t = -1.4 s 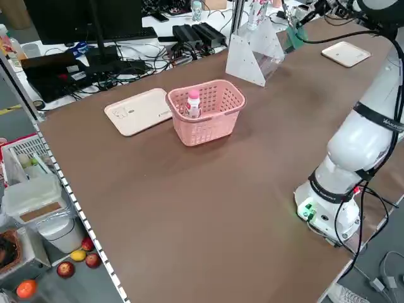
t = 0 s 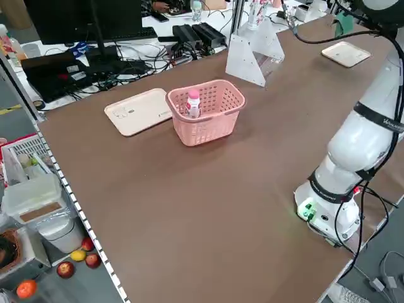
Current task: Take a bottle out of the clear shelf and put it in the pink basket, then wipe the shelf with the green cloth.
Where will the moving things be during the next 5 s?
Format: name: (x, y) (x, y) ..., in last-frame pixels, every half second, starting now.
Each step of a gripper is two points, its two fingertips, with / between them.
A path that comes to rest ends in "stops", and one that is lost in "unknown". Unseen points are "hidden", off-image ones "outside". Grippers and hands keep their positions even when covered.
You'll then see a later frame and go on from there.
green cloth: (343, 25) (352, 31) (358, 37) (364, 43) (363, 46) (361, 47) (360, 47) stops
robot's left gripper: outside/(227, 0) outside outside outside outside outside/(218, 1) stops
robot's right gripper: (344, 16)/(344, 16) (356, 23)/(356, 23) (362, 28)/(362, 28) (366, 35)/(366, 34) (365, 42)/(366, 42) (365, 44)/(365, 44) (363, 45)/(367, 44) (366, 42)/(370, 41) (367, 37)/(372, 36) (351, 23)/(352, 23) (350, 8)/(345, 8)

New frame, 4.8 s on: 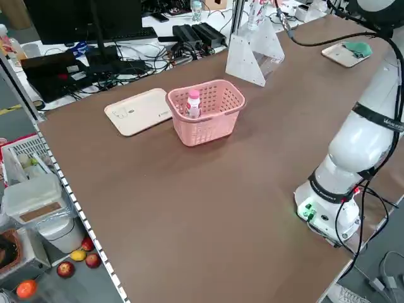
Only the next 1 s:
robot's right gripper: (346, 16)/(343, 16) outside outside

